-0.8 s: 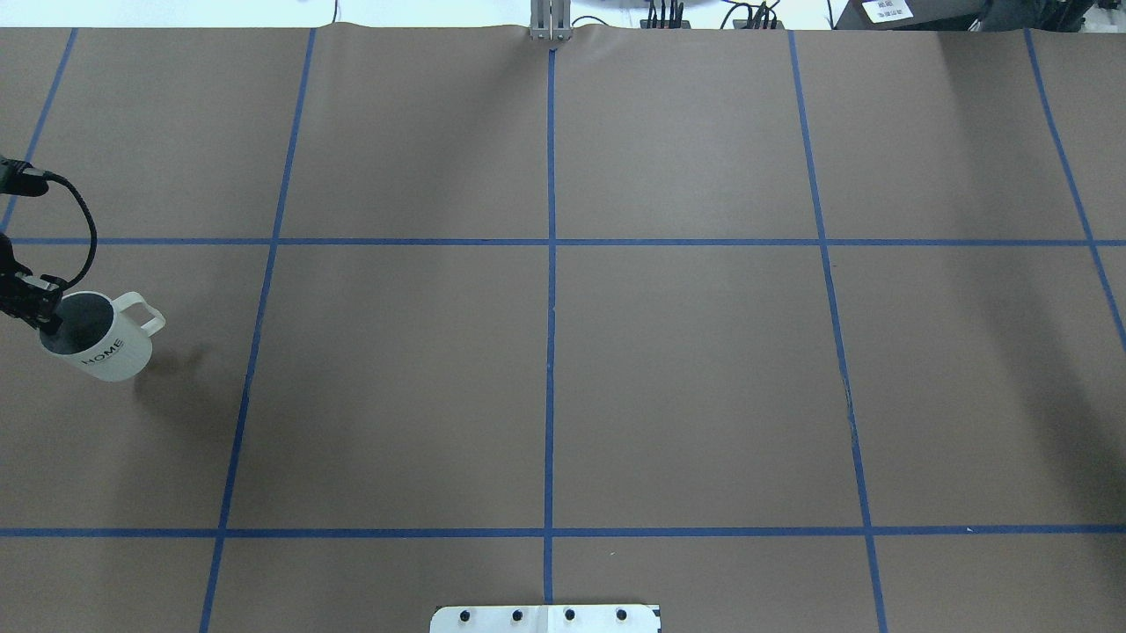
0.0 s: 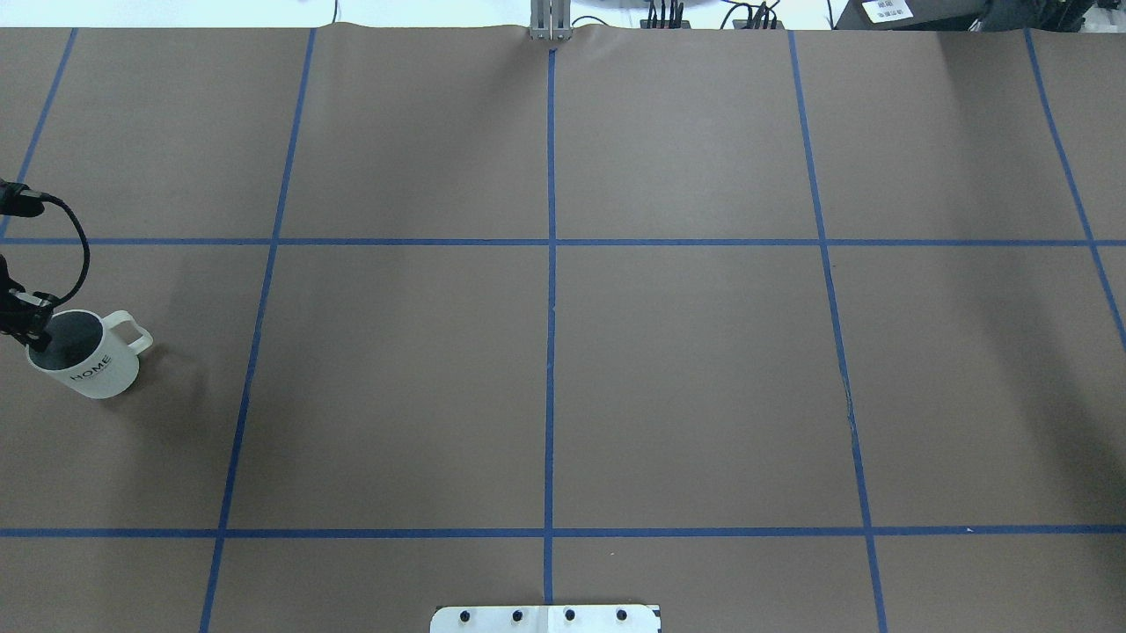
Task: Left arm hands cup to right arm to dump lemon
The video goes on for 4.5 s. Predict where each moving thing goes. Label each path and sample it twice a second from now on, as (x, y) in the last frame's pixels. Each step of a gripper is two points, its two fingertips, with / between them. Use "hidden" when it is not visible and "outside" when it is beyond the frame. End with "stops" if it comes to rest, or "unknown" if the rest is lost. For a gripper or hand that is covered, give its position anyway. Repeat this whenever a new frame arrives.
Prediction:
robot's left gripper: (41, 346)/(44, 346) (24, 331)/(56, 334) outside/(32, 286) outside outside outside outside outside stops

